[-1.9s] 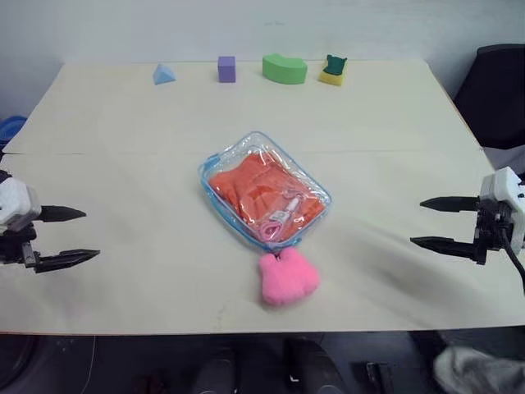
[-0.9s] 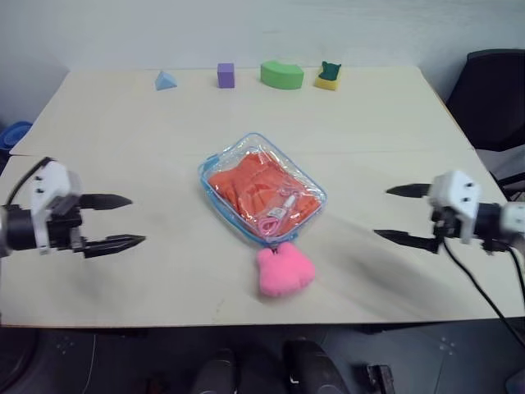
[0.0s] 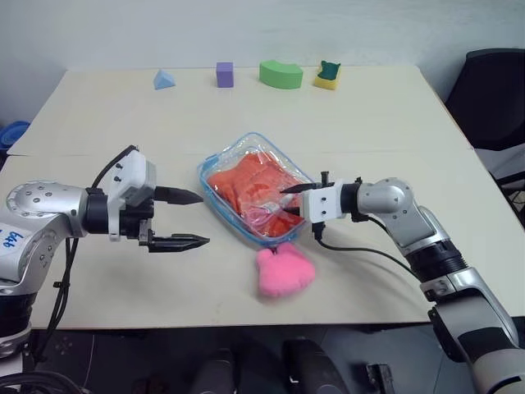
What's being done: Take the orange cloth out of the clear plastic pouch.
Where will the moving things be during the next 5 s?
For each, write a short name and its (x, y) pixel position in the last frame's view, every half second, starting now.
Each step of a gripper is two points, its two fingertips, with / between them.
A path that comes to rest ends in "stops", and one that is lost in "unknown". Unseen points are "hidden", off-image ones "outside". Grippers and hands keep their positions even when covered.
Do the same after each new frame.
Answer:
pink cord in clear wrapper: (271, 210) (313, 195) (330, 223) (338, 240) (341, 241) (343, 243) (344, 244) (359, 240) (388, 234) (411, 229) (418, 231)
left gripper: (204, 199)/(210, 240) (224, 195)/(228, 237) (243, 189)/(245, 230) (245, 188)/(246, 230) (242, 192)/(243, 233) (240, 190)/(241, 231) (240, 190)/(240, 232) (246, 188)/(246, 230) (252, 184)/(251, 226) (248, 174)/(246, 217) (199, 166)/(197, 202)
right gripper: (279, 192)/(282, 209) (354, 189)/(357, 196) (404, 204)/(406, 207) (373, 193)/(359, 207) (341, 222)/(326, 234) (331, 233)/(324, 239) (345, 215)/(341, 219) (357, 214)/(355, 217) (386, 205)/(384, 209) (411, 188)/(409, 191) (351, 194)/(345, 238)

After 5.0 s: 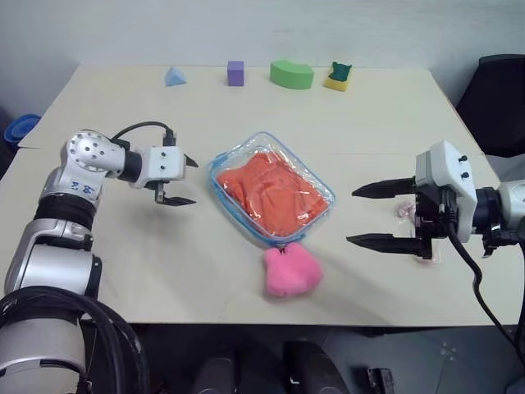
clear plastic pouch with blue trim: (271, 190) (277, 188) (279, 188) (282, 188) (280, 188) (272, 186) (254, 192) (251, 203) (250, 203) (256, 203) (261, 204)
orange cloth: (273, 192) (278, 191) (280, 190) (282, 190) (281, 190) (273, 189) (255, 194) (254, 205) (252, 206) (259, 205) (265, 204)
pink plush keychain: (292, 270) (296, 269) (298, 269) (300, 269) (299, 268) (296, 268) (292, 269) (300, 276) (301, 277) (304, 277) (306, 277)
pink cord in clear wrapper: (418, 231) (423, 234) (425, 235) (431, 237) (428, 235) (426, 235) (420, 232) (422, 234) stops
left gripper: (199, 166)/(197, 202) (212, 164)/(211, 194) (214, 179)/(214, 184) (206, 156)/(207, 181) (225, 159)/(223, 181) (222, 166)/(222, 174) (203, 186)/(205, 191) (199, 207)/(201, 215) (190, 199)/(193, 219) (199, 208)/(199, 220) (207, 218)/(203, 225)
right gripper: (351, 194)/(345, 238) (345, 206)/(340, 251) (341, 208)/(336, 254) (339, 206)/(334, 251) (342, 207)/(334, 251) (343, 207)/(333, 251) (330, 213)/(322, 255) (326, 213)/(318, 255) (324, 215)/(316, 256) (326, 212)/(316, 253) (327, 209)/(317, 250)

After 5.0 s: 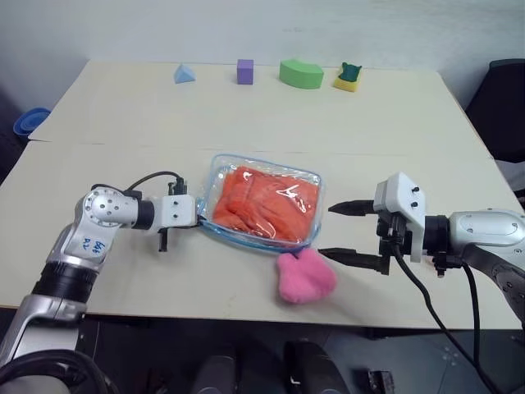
clear plastic pouch with blue trim: (261, 204) (257, 201) (258, 201) (255, 202) (256, 202) (254, 203) (252, 203) (254, 203) (262, 202) (269, 207) (273, 209)
orange cloth: (265, 204) (263, 199) (265, 200) (261, 201) (263, 201) (259, 202) (257, 203) (259, 203) (268, 203) (275, 208) (278, 209)
pink plush keychain: (306, 277) (307, 275) (307, 275) (305, 275) (306, 276) (297, 278) (291, 276) (268, 271) (216, 264) (188, 254) (186, 252)
left gripper: (207, 218)/(203, 225) (212, 224)/(214, 233) (202, 226)/(205, 243) (259, 237)/(256, 260) (299, 244)/(291, 281) (289, 262)/(284, 286) (280, 264)/(279, 280) (255, 262)/(257, 274) (204, 258)/(208, 269) (177, 251)/(181, 261) (145, 221)/(157, 239)
right gripper: (327, 209)/(317, 250) (337, 222)/(327, 262) (346, 221)/(339, 261) (356, 222)/(351, 264) (358, 227)/(352, 269) (339, 209)/(334, 249) (312, 210)/(311, 238) (307, 219)/(307, 230) (320, 220)/(321, 226) (330, 225)/(331, 235) (341, 218)/(338, 256)

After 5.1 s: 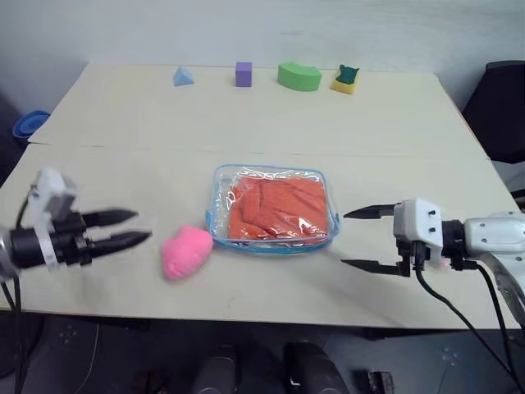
clear plastic pouch with blue trim: (273, 209) (269, 209) (275, 208) (281, 208) (288, 208) (296, 208) (307, 208) (317, 209) (321, 203) (277, 190) (267, 223)
orange cloth: (278, 209) (274, 210) (279, 209) (285, 208) (290, 207) (296, 221) (303, 239) (310, 257) (303, 248) (354, 310) (381, 221)
pink plush keychain: (186, 252) (183, 255) (190, 253) (199, 252) (208, 250) (213, 249) (218, 247) (223, 245) (238, 249) (239, 238) (241, 291)
left gripper: (139, 213)/(153, 234) (210, 223)/(213, 252) (231, 221)/(232, 245) (244, 220)/(246, 234) (258, 218)/(260, 223) (263, 214)/(266, 218) (268, 209)/(271, 213) (273, 204)/(276, 209) (296, 202)/(299, 207) (228, 181)/(231, 185) (225, 246)/(228, 252)
right gripper: (343, 216)/(340, 260) (336, 227)/(332, 271) (326, 228)/(319, 266) (314, 228)/(304, 253) (302, 227)/(288, 240) (306, 241)/(298, 251) (313, 258)/(311, 264) (320, 275)/(323, 278) (297, 259)/(300, 263) (372, 318)/(373, 323) (391, 226)/(393, 233)

